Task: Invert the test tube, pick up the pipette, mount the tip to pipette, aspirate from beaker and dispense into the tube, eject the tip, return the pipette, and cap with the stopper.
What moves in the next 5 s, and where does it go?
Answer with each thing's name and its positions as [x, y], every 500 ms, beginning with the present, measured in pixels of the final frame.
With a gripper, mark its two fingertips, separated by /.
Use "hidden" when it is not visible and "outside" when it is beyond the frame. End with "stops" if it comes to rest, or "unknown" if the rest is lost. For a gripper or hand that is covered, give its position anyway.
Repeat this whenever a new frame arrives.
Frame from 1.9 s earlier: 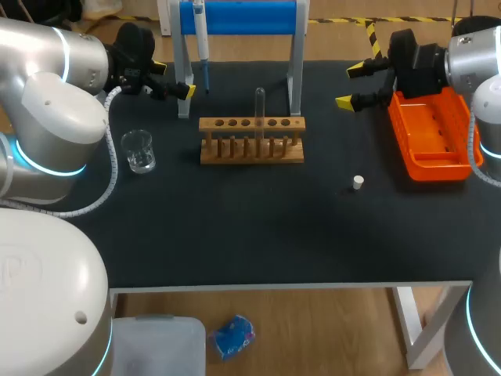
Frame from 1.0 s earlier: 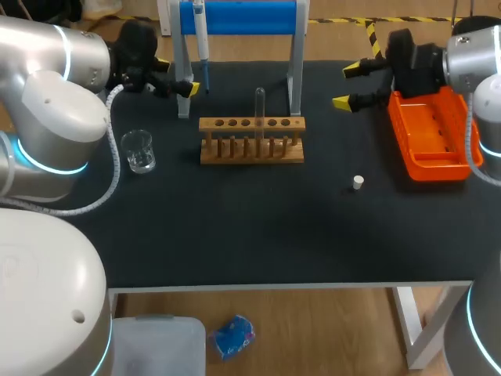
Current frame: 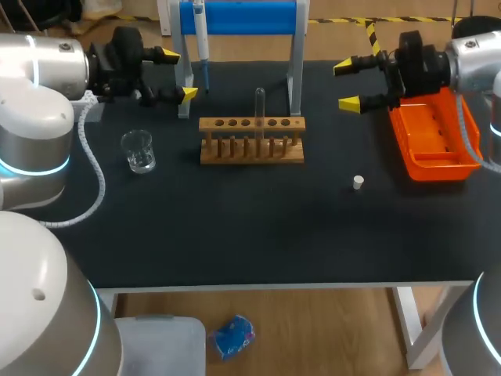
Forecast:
clear glass test tube: [259, 122] [259, 122] [259, 122] [259, 122] [259, 122] [259, 122] [259, 122] [259, 122] [259, 122] [259, 120] [260, 112]
robot's left gripper: [180, 60]/[196, 89] [198, 80]/[209, 106] [209, 89]/[221, 114] [214, 96]/[225, 121] [230, 109]/[240, 134] [237, 111]/[247, 136] stops
robot's right gripper: [336, 103]/[331, 74] [329, 114]/[322, 84] [324, 122]/[316, 92] [314, 127]/[306, 99] [294, 125]/[286, 98] [277, 122]/[268, 96] [260, 116]/[254, 101] [254, 113]/[250, 104] [253, 110]/[251, 105] [253, 107]/[250, 101] [253, 100]/[250, 93]

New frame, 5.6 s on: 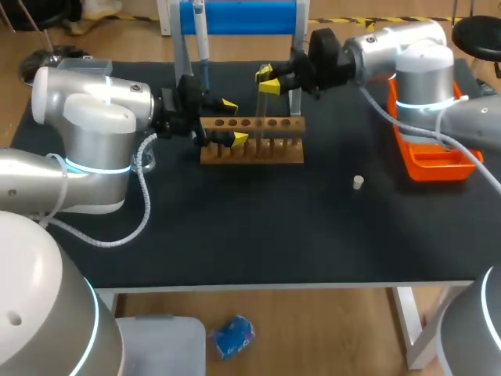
clear glass test tube: [261, 103] [274, 102] [287, 101] [297, 103] [302, 108] [303, 111] [298, 115] [293, 118] [285, 120] stops
robot's left gripper: [238, 111]/[247, 136] [242, 96]/[249, 129] [239, 96]/[247, 133] [246, 87]/[248, 129] [252, 89]/[250, 127] [254, 100]/[249, 125] [261, 104]/[256, 130] [285, 118]/[279, 143] [294, 118]/[286, 144] [292, 124]/[287, 141] [293, 122]/[289, 140]
robot's right gripper: [257, 86]/[254, 80] [273, 83]/[270, 79] [282, 78]/[279, 74] [290, 73]/[287, 73] [290, 71]/[287, 74] [292, 75]/[289, 82] [293, 82]/[291, 89] [283, 86]/[281, 94] [272, 88]/[271, 95] stops

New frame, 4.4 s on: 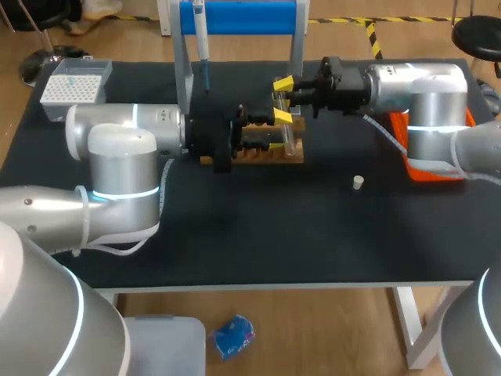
clear glass test tube: [284, 122] [283, 123] [279, 119] [276, 116] [272, 112] [265, 104] [261, 93] [265, 93] [263, 87] [262, 84] [262, 83]
robot's left gripper: [292, 123]/[287, 141] [292, 122]/[287, 140] [294, 127]/[292, 136] [292, 126]/[291, 133] [281, 108]/[282, 117] [272, 99]/[274, 108] [270, 83]/[273, 92] [274, 79]/[277, 87] [272, 72]/[275, 79] [270, 68]/[273, 75] [268, 70]/[271, 76]
robot's right gripper: [271, 88]/[270, 95] [269, 89]/[268, 96] [269, 91]/[268, 98] [272, 84]/[269, 100] [291, 71]/[284, 88] [298, 79]/[291, 77] [304, 100]/[299, 83] [307, 114]/[303, 86] [309, 129]/[305, 99] [310, 139]/[306, 109] [310, 139]/[306, 109]

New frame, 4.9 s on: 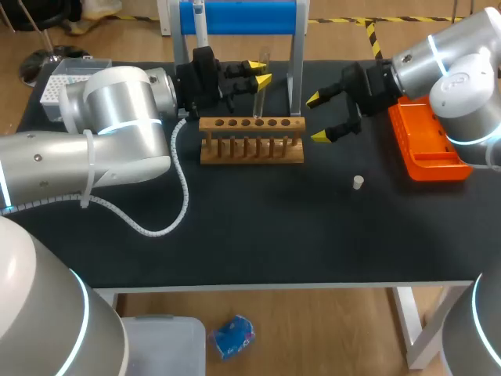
clear glass test tube: [261, 82] [262, 86] [263, 89] [261, 92] [260, 97] [259, 104] [259, 110] [258, 114] stops
robot's left gripper: [268, 69]/[271, 75] [268, 73]/[272, 79] [269, 75]/[272, 81] [267, 77]/[270, 83] [265, 82]/[268, 88] [265, 90]/[268, 96] [263, 95]/[267, 100] [263, 98]/[266, 103] [249, 94]/[260, 110] [212, 88]/[231, 110] [188, 87]/[211, 107]

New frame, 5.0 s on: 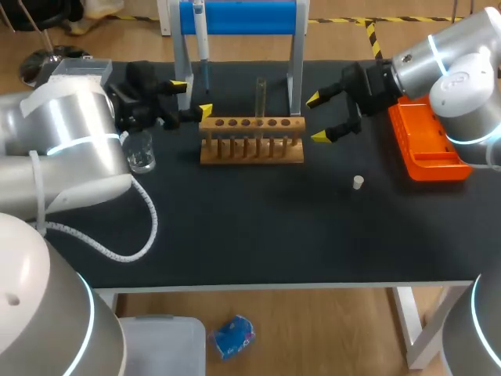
robot's left gripper: [188, 87]/[211, 107] [152, 73]/[177, 86] [98, 76]/[126, 82] [90, 76]/[118, 79] [80, 73]/[108, 74] [69, 72]/[97, 71] [60, 78]/[92, 82] [57, 77]/[87, 83] [53, 72]/[84, 83] [60, 75]/[78, 82] [63, 75]/[77, 80]
robot's right gripper: [310, 139]/[306, 109] [315, 142]/[310, 112] [326, 172]/[318, 138] [337, 191]/[327, 155] [337, 189]/[327, 155] [335, 196]/[327, 164] stops

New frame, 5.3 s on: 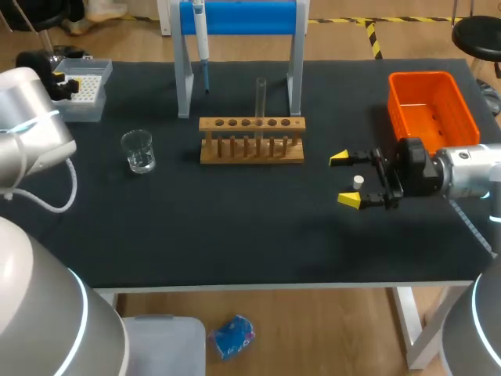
robot's left gripper: [65, 76]/[79, 80] [67, 78]/[78, 82] [68, 78]/[77, 81] [72, 79]/[74, 80] [73, 80]/[73, 80] [71, 76]/[71, 76] [66, 72]/[71, 74] [55, 69]/[80, 77] [61, 71]/[76, 76] [64, 73]/[75, 77] [69, 75]/[71, 76]

